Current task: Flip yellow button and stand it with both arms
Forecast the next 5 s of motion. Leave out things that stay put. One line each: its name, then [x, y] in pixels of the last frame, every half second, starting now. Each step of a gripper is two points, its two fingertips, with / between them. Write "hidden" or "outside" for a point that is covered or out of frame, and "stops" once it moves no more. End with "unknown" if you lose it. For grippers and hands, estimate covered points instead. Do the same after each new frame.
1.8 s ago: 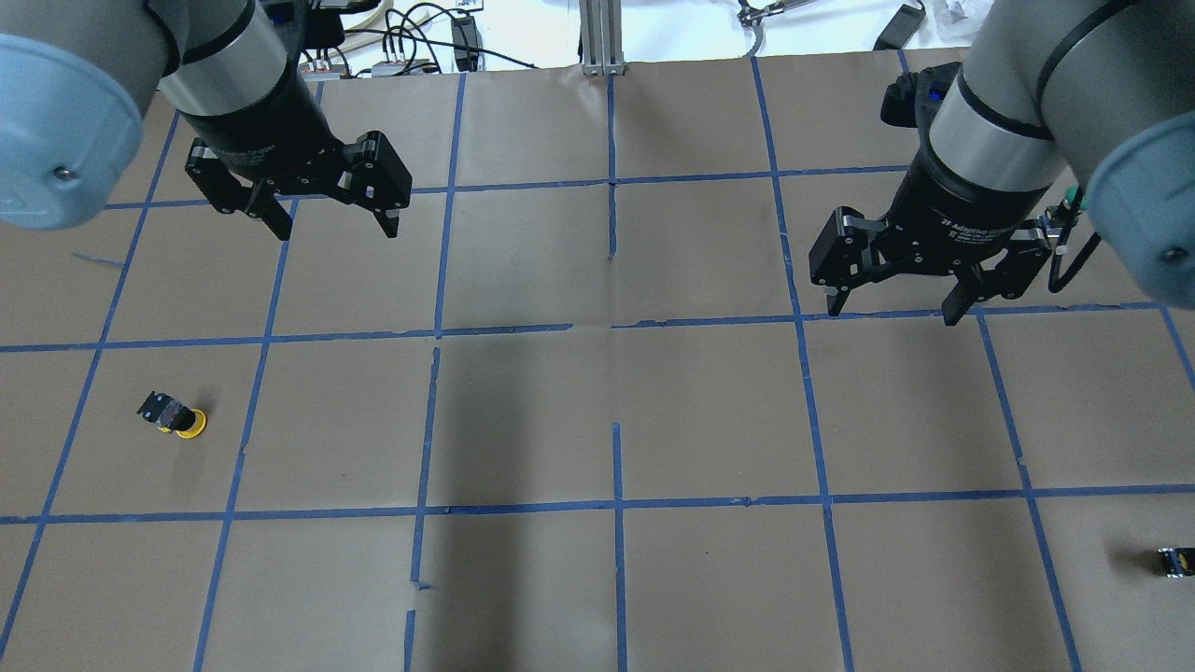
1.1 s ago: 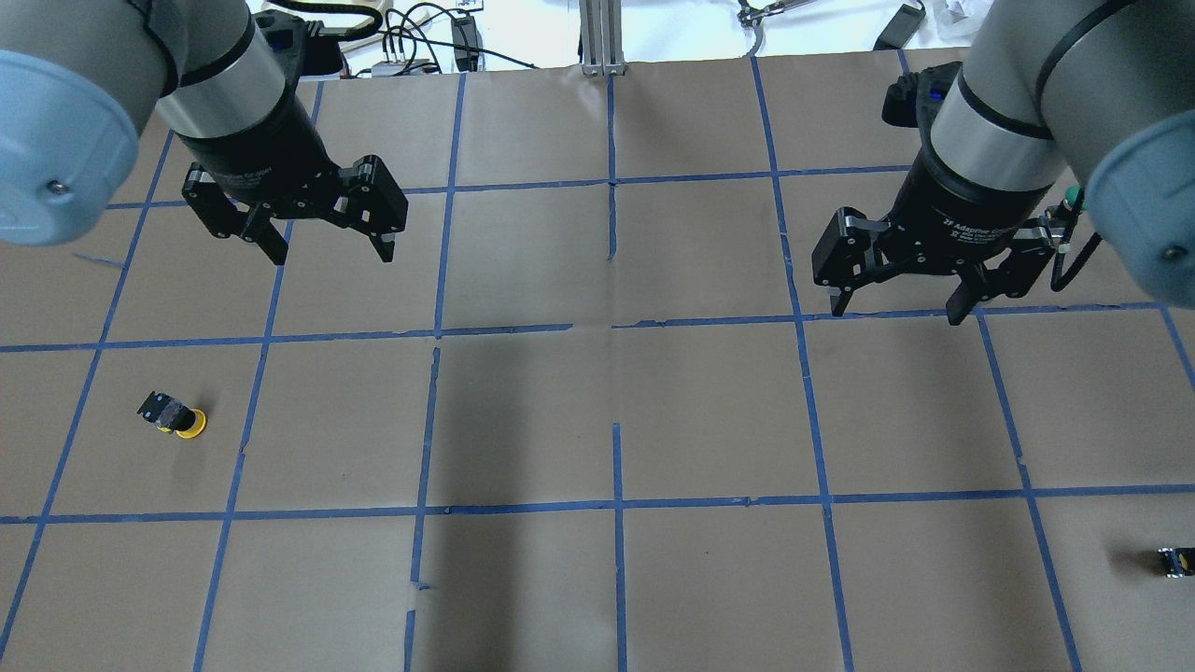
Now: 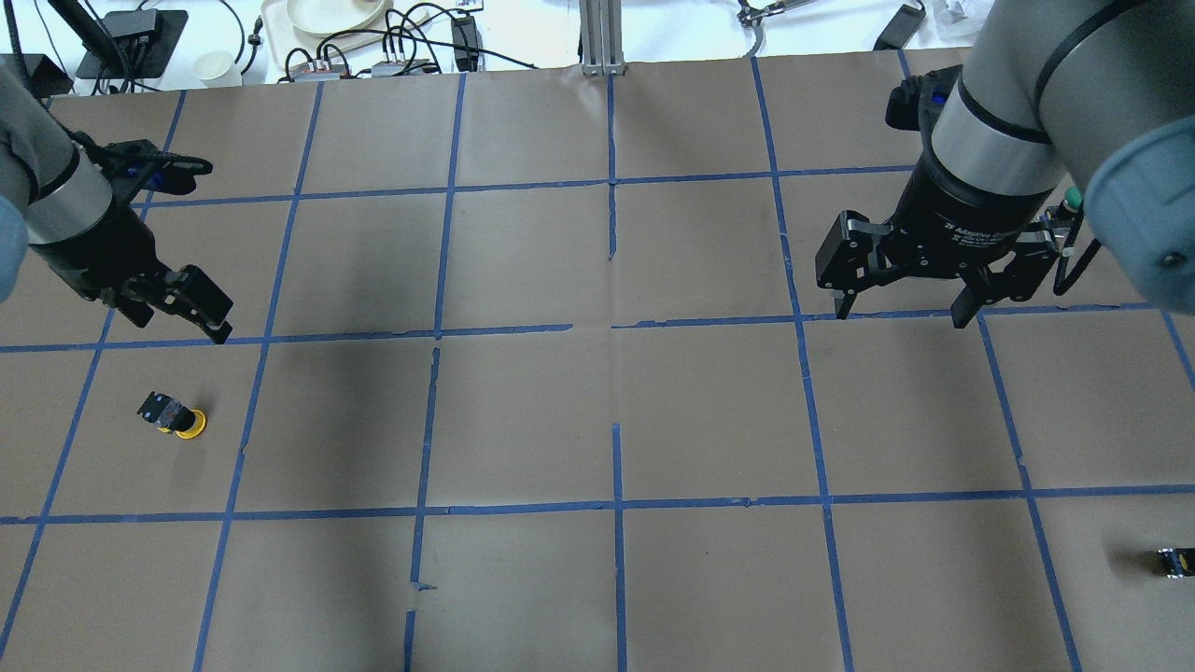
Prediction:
yellow push button: [172, 414] [172, 414] [172, 414] [172, 414] [176, 412] [218, 391] [276, 365] [428, 307] [525, 260] [563, 227] [600, 193]
robot's left gripper: [150, 319]/[223, 334] [114, 358]/[173, 381] [125, 380]/[173, 407] [140, 386]/[182, 412] [152, 400]/[171, 412] [165, 381]/[182, 392] [249, 358]/[261, 364] [399, 324]/[404, 314] [554, 237]/[555, 215] [594, 196]/[593, 170] [604, 187]/[602, 160]
robot's right gripper: [844, 312]/[952, 321] [844, 312]/[952, 321] [844, 309]/[951, 317] [844, 308]/[951, 317] [842, 307]/[949, 316] [843, 307]/[949, 316] [845, 307]/[950, 316] [836, 247]/[927, 291] [767, 159]/[827, 241] [731, 95]/[772, 203] [684, 76]/[717, 196]

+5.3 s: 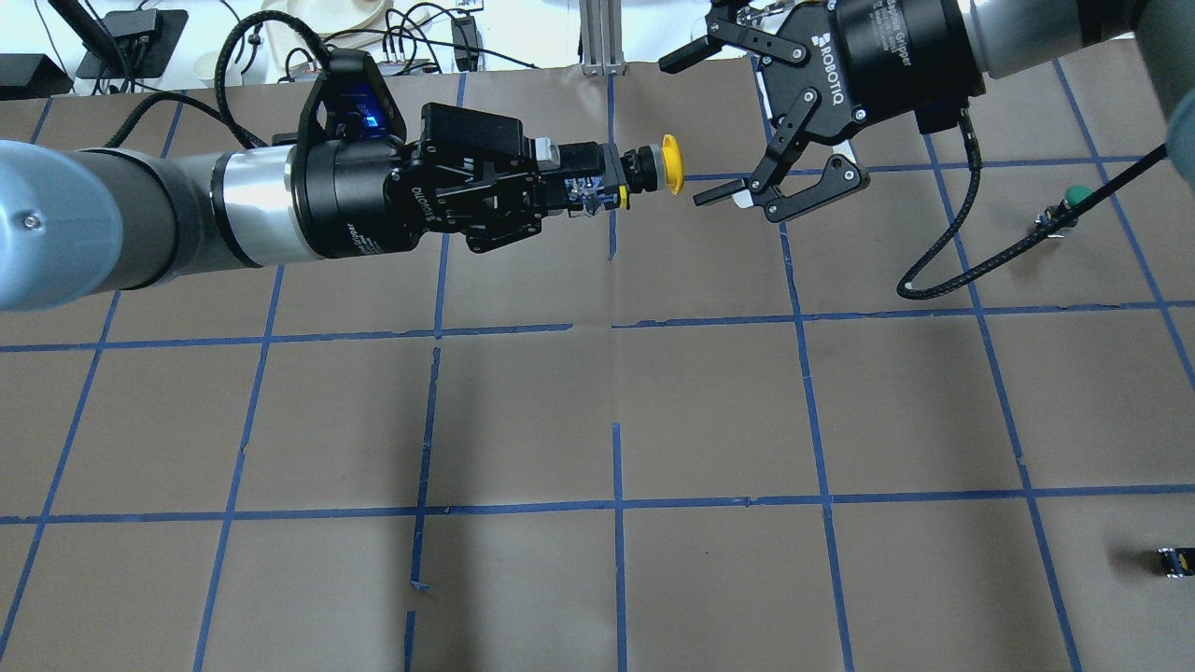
yellow push button: [622, 174] [622, 174] [622, 171] [623, 169] [624, 166] [644, 169] [760, 201] [933, 256] [1074, 311] [1128, 336] [1135, 340]
robot's left gripper: [604, 187]/[603, 160] [604, 187]/[603, 160] [604, 187]/[603, 160] [607, 189]/[606, 162] [609, 197]/[608, 161] [589, 222]/[586, 146] [542, 283]/[570, 231] [448, 289]/[508, 262] [356, 278]/[440, 271] [297, 243]/[393, 241] [275, 227]/[371, 222]
robot's right gripper: [664, 76]/[696, 198] [657, 85]/[686, 204] [651, 111]/[672, 198] [650, 130]/[663, 184] [652, 129]/[664, 183] [667, 131]/[680, 184] [770, 155]/[789, 201] [938, 221]/[972, 249] [1066, 275]/[1103, 278] [1118, 309]/[1150, 301] [1134, 322]/[1161, 312]

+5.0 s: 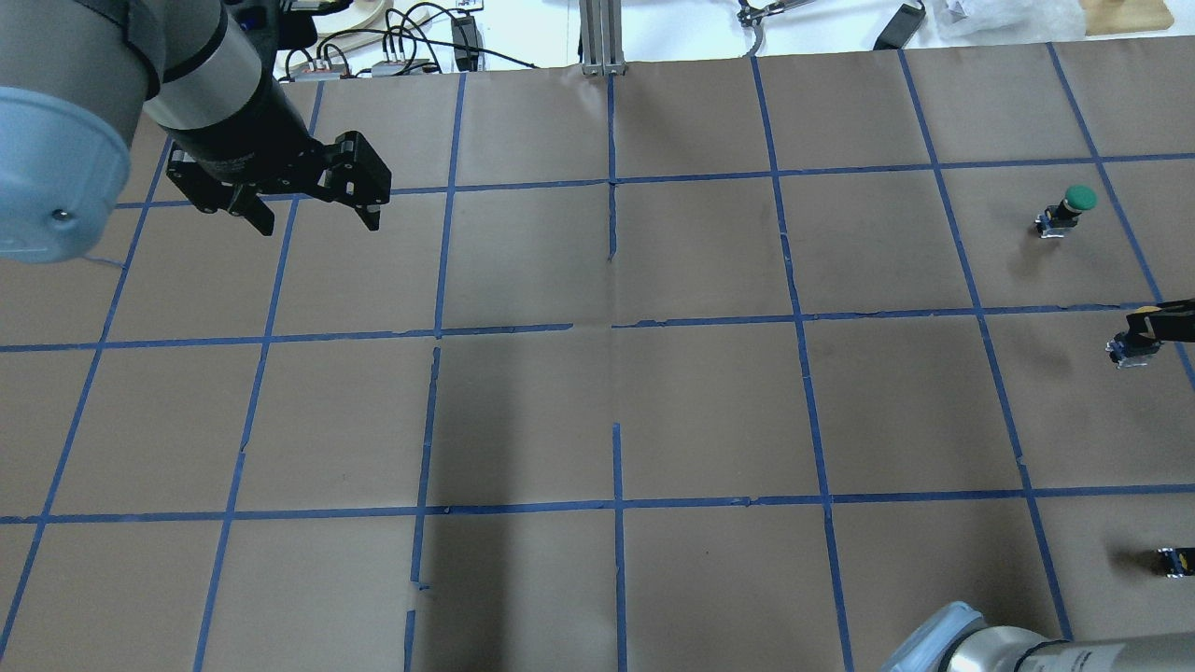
yellow push button: [1135, 340] [1125, 343] [1119, 349] [1114, 354] [1114, 359] stops
robot's left gripper: [275, 227]/[371, 222] [271, 243]/[369, 239] [250, 249]/[354, 248] [250, 178]/[352, 182] [261, 169]/[359, 173] [249, 203]/[349, 205] [246, 217]/[345, 213] [241, 220]/[342, 215] [241, 210]/[341, 205] stops
robot's right gripper: [1134, 322]/[1161, 312] [1124, 331]/[1151, 320] [1120, 338]/[1146, 328] [1115, 343]/[1140, 333] [1111, 346]/[1136, 336] [1106, 351]/[1147, 336] [1140, 335]/outside [1152, 256]/outside [994, 184]/[1091, 203] [850, 224]/[956, 234] [883, 237]/[993, 250]

